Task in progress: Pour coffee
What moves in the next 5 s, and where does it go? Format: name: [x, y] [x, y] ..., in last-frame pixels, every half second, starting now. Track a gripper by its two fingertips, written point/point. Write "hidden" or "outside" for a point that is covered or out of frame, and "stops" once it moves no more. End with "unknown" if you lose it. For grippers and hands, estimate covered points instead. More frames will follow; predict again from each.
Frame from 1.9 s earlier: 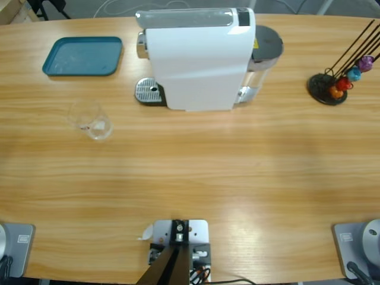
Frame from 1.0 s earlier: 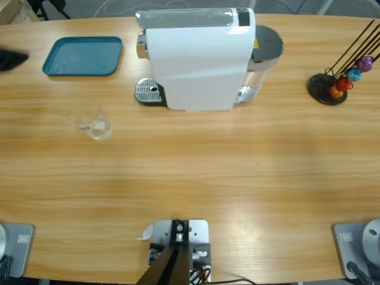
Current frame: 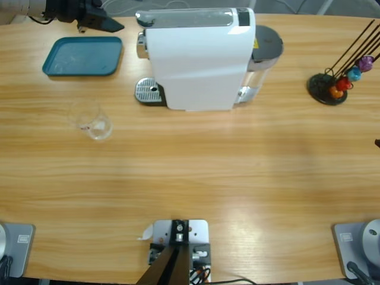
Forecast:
silver coffee machine lid: [184, 18] [184, 18] [185, 18] [185, 18] [220, 7] [229, 5] stops
robot's left gripper: [109, 15]/outside [124, 4]/outside outside outside outside outside outside/[19, 112] [11, 74]/[31, 114] [16, 70]/[37, 109] stops
robot's right gripper: outside outside outside outside outside outside [367, 78]/outside [355, 68]/outside [357, 70]/[377, 72] [361, 66]/[370, 67] [366, 67]/[366, 67]

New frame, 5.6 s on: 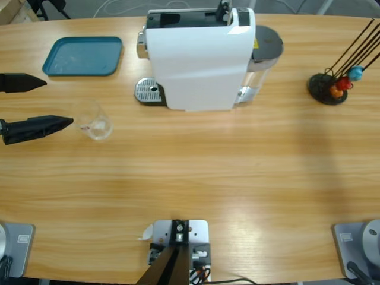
purple coffee capsule: hidden hidden hidden [151, 8] [164, 9] [166, 10] hidden hidden hidden hidden hidden
silver coffee machine lid: [229, 5] [229, 5] [229, 5] [229, 5] [229, 5] [229, 5] [228, 5] [225, 5] [223, 5] [215, 5] [196, 9]
robot's left gripper: [19, 74]/[40, 111] [21, 76]/[42, 113] [19, 76]/[39, 116] [19, 77]/[38, 117] [19, 78]/[39, 117] [21, 81]/[40, 120] [15, 80]/[34, 117] [5, 74]/[25, 117] outside/[14, 104] outside/[9, 109] outside/[8, 110]
robot's right gripper: outside [339, 24]/[339, 24] outside [158, 4]/[158, 4] [170, 10]/[170, 9] [164, 30]/outside outside outside outside outside [147, 1]/[147, 1]

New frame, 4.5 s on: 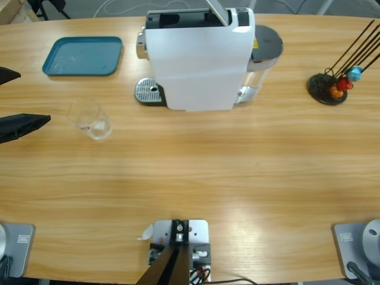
silver coffee machine lid: [215, 5] [196, 9] [181, 14] [183, 17] stops
robot's left gripper: outside/[9, 109] outside/[8, 110] outside/[8, 110] outside/[6, 110] outside [3, 113]/[33, 121] [38, 124]/[75, 132] [59, 120]/[95, 126] [67, 117]/[102, 121] [76, 116]/[97, 118] [88, 117]/[88, 117]
robot's right gripper: outside [147, 1]/[147, 1] [146, 15]/[146, 15] [125, 46]/[164, 39] outside [285, 132]/[312, 86] [310, 148]/[339, 107] [310, 149]/[340, 109] [310, 152]/[339, 112] [310, 153]/[340, 114] [312, 152]/[342, 112]

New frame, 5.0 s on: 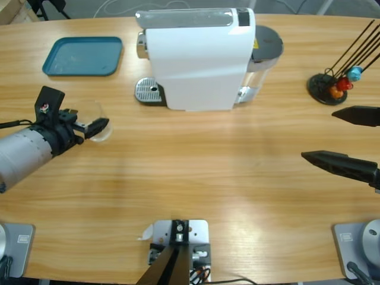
clear glass cup: [91, 121] [78, 97] [109, 74] [132, 75] [140, 77] stops
robot's left gripper: [88, 117]/[88, 117] [62, 87]/[62, 87] [94, 63]/[94, 63] [122, 67]/[122, 67] [132, 66]/[132, 66] [132, 66]/[132, 66] [132, 57]/[138, 76] [130, 50]/[139, 79] [106, 53]/[116, 83] [47, 85]/[67, 111] [40, 91]/[60, 121]
robot's right gripper: [312, 152]/[342, 112] [320, 143]/[353, 105] [330, 145]/[361, 105] [331, 143]/[363, 103] [333, 136]/[368, 98] [335, 132]/[372, 95] [335, 132]/[372, 95] [335, 132]/[372, 94] [338, 128]/[371, 94] [335, 12]/[335, 12] outside

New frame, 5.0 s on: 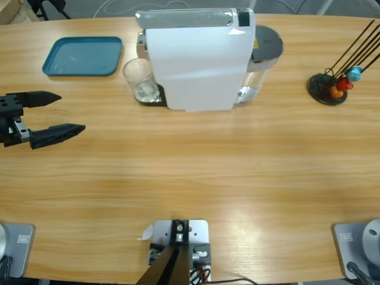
robot's right gripper: outside outside outside outside [243, 7]/[243, 7] [226, 0]/outside outside outside [264, 5]/outside [349, 117]/outside [354, 142]/outside

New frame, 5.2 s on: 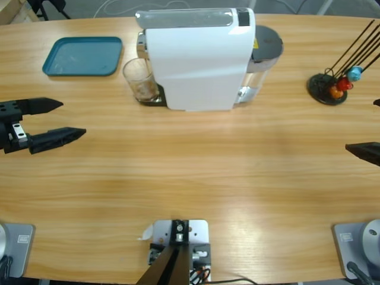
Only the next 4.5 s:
robot's left gripper: [41, 97]/[59, 125] [31, 97]/[50, 125] [30, 94]/[50, 121] [33, 93]/[53, 120] [36, 94]/[56, 120] [37, 95]/[57, 122] [37, 95]/[57, 121] [37, 94]/[56, 120] [36, 91]/[56, 118] [36, 91]/[56, 117]
robot's right gripper: [359, 143]/outside [358, 145]/outside [358, 146]/outside [356, 149]/outside [347, 149]/[371, 104] [344, 151]/[367, 106] stops

